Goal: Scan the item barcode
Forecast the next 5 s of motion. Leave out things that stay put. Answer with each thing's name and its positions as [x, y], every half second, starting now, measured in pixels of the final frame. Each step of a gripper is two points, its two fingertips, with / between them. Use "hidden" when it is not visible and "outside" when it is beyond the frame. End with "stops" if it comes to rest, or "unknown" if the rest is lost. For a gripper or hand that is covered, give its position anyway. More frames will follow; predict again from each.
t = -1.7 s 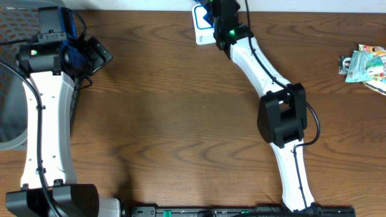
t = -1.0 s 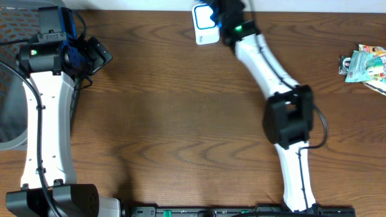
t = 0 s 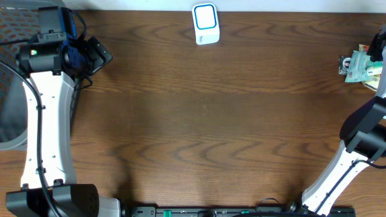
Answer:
robot's right gripper: outside [367, 49]/outside [360, 48]/[378, 57] [304, 48]/[336, 54] [288, 99]/[326, 104] [288, 101]/[325, 105] [281, 110]/[316, 111] [273, 122]/[306, 116] [273, 121]/[308, 114] [271, 124]/[304, 119] [275, 124]/[308, 121]

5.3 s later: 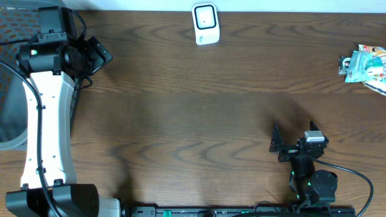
robot's left gripper: [75, 77]/[103, 57] [75, 77]/[103, 57] [75, 81]/[104, 62] [90, 106]/[121, 97] [106, 134]/[136, 136] [106, 125]/[137, 127] [108, 121]/[140, 125] [106, 121]/[138, 124] [103, 122]/[135, 123] stops

